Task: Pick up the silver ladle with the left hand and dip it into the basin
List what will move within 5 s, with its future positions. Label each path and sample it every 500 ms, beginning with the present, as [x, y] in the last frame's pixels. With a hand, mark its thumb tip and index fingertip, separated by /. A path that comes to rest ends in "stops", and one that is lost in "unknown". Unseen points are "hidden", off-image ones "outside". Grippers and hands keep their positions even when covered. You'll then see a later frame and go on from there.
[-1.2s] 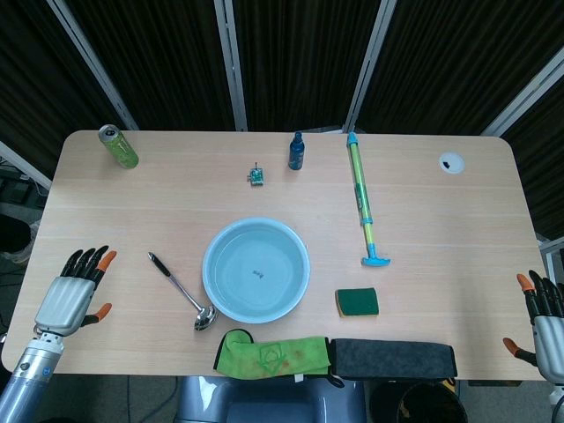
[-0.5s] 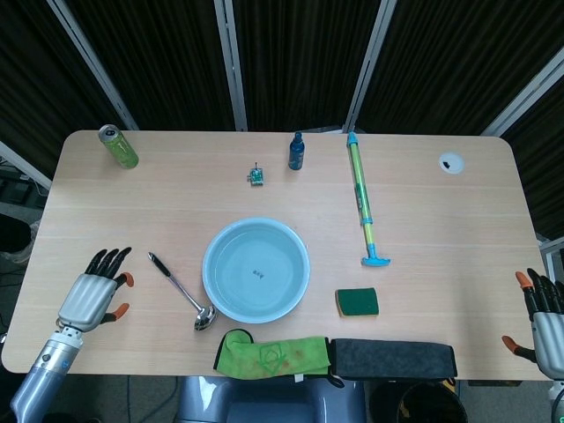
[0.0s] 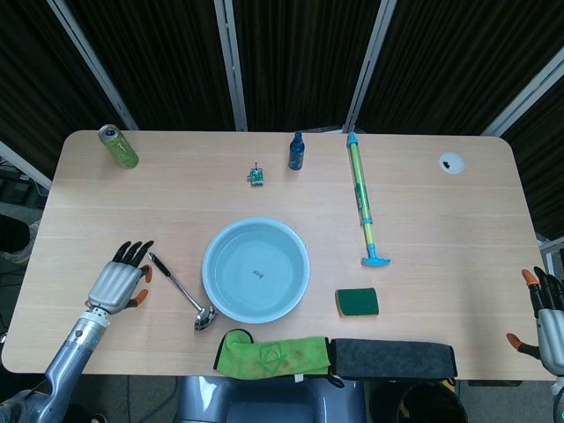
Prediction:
silver ladle with black handle: [183, 292] [183, 292] [183, 292] [184, 291] [184, 291] [185, 293] [187, 307] [194, 311] [198, 289] [210, 270] [225, 266]
left hand: [146, 291]/[148, 281] [167, 289]/[170, 279] [175, 291]/[178, 282] [176, 290]/[179, 282] [175, 286]/[177, 281] [176, 289]/[177, 284] [173, 301]/[175, 295] [178, 303]/[181, 298] [183, 283]/[186, 277] [196, 264]/[198, 258] [211, 258]/[214, 253]
right hand: [508, 334]/[523, 271] [516, 332]/[536, 269] [520, 331]/[541, 268] [523, 331]/[546, 267] [526, 330]/[551, 266] [524, 331]/[549, 267] [520, 333]/[543, 268] [518, 333]/[540, 269] [519, 333]/[542, 269] [521, 333]/[543, 268] [523, 334]/[547, 270]

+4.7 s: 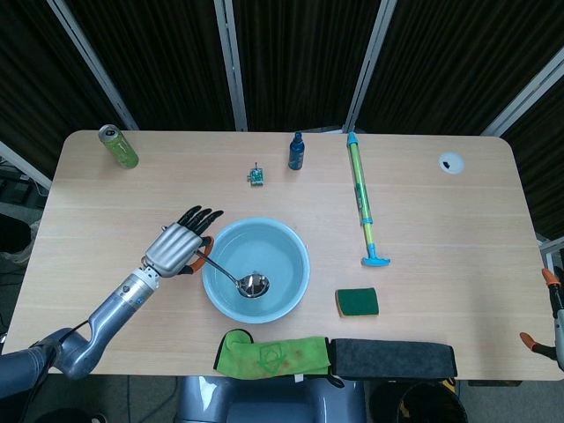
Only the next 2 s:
silver ladle with black handle: [218, 266] [230, 265] [228, 263] [222, 255] [213, 239]
left hand: [204, 259]/[206, 254] [217, 257]/[219, 252] [214, 256]/[217, 251] [209, 249]/[211, 243] [200, 234]/[203, 228]
right hand: [521, 333]/[543, 269] [524, 335]/[550, 271] [534, 337]/[560, 273] [534, 343]/[561, 278] [531, 349]/[558, 283]

